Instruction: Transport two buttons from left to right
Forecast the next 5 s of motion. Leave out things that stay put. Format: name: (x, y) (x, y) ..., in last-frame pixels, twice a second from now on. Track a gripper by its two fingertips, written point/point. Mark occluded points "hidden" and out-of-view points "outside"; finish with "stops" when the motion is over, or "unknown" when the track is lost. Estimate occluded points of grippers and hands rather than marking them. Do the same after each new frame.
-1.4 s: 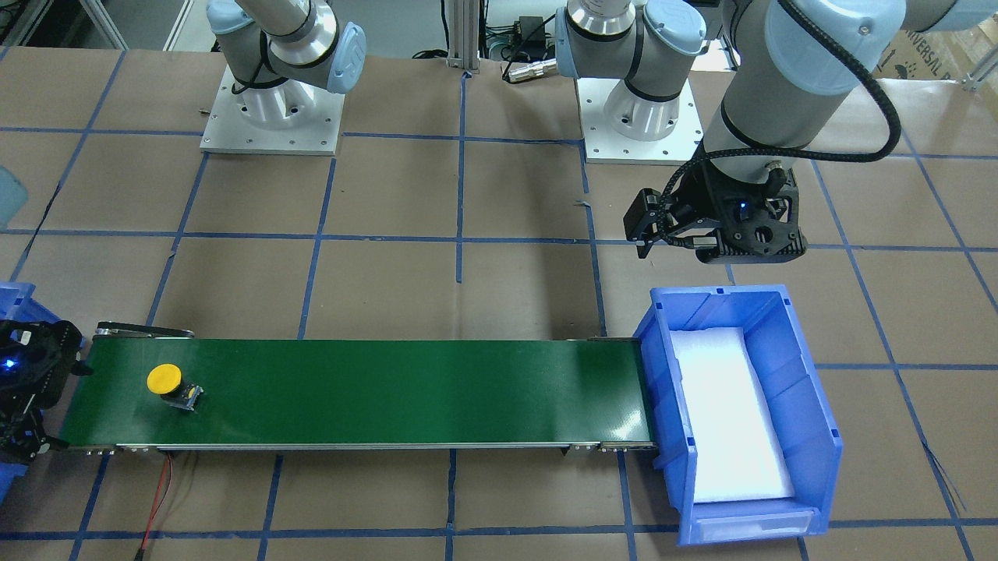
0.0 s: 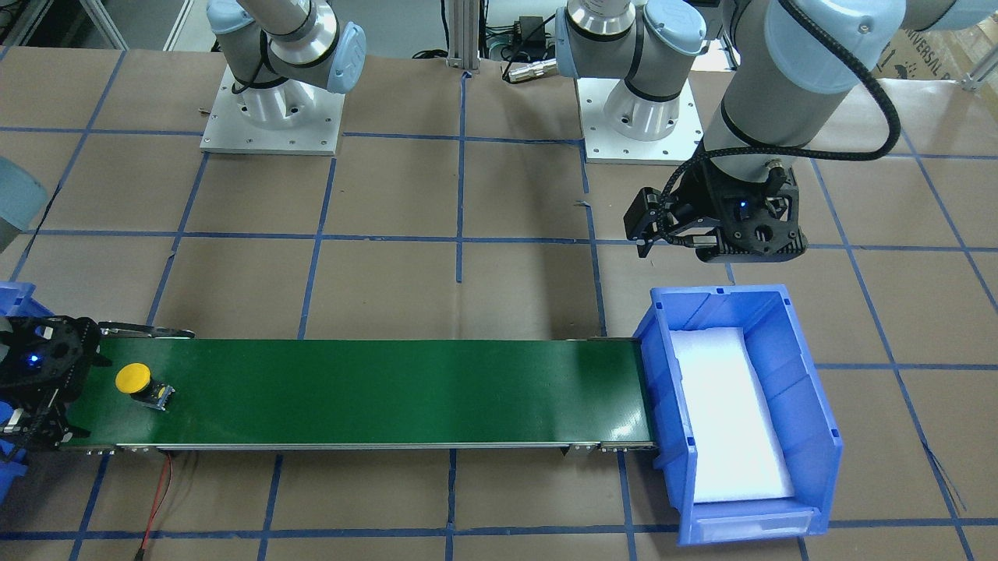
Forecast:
yellow-capped push button: (143, 386) (133, 386) (123, 386) (113, 386) (103, 386) hidden hidden hidden hidden hidden hidden
robot's right gripper: (104, 368)/(82, 433) (105, 368)/(83, 433) (106, 368)/(84, 433) (106, 368)/(84, 433) (109, 373)/(89, 432) (103, 389)/(94, 417) (63, 389)/(51, 415) outside outside outside outside

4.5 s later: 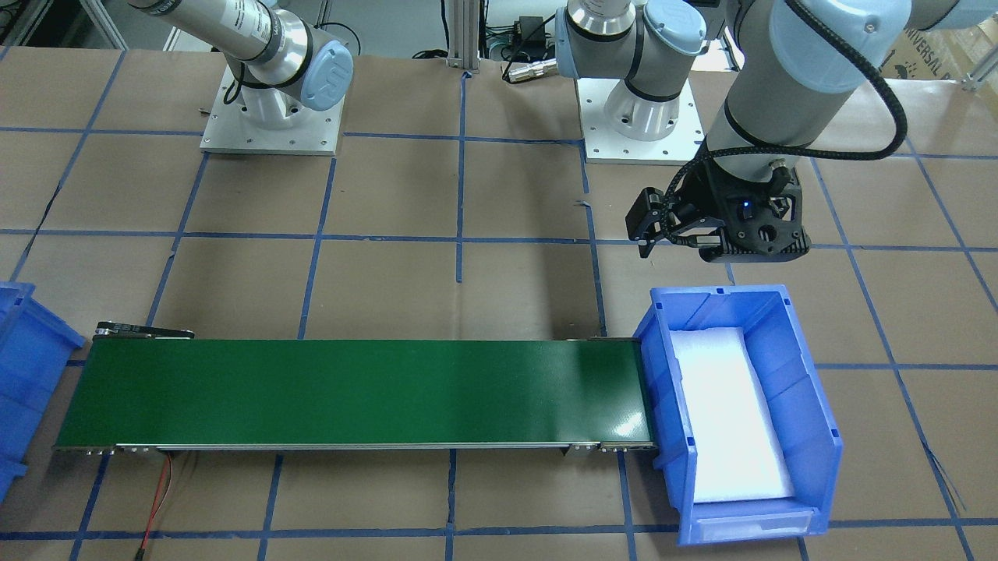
robot's right gripper: outside outside outside (59, 272)/(12, 347) (207, 232)/(145, 293) (284, 229)/(211, 271) (298, 243)/(216, 261) (283, 257)/(194, 265) (287, 258)/(200, 266) stops

